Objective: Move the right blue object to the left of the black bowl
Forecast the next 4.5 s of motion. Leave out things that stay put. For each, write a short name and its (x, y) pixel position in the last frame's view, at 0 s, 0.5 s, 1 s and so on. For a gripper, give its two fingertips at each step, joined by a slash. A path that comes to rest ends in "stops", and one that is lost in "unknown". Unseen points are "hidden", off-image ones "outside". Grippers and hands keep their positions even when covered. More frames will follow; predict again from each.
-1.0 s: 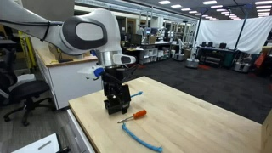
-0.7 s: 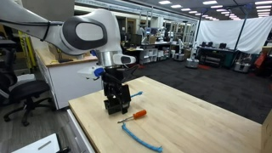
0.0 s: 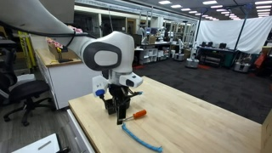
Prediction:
blue rope piece: (140, 141) (140, 141) (140, 141) (140, 141) (140, 141) (140, 138) (141, 120) (125, 93) (115, 83) (111, 93)
black robot gripper: (120, 124)/(122, 111) (120, 130)/(127, 118) (124, 134)/(133, 122) (126, 142)/(135, 131) (129, 142)/(135, 135) (132, 136)/(134, 133) (133, 121)/(134, 118) (119, 96)/(119, 93) (112, 86)/(111, 84) (111, 94)/(110, 92)

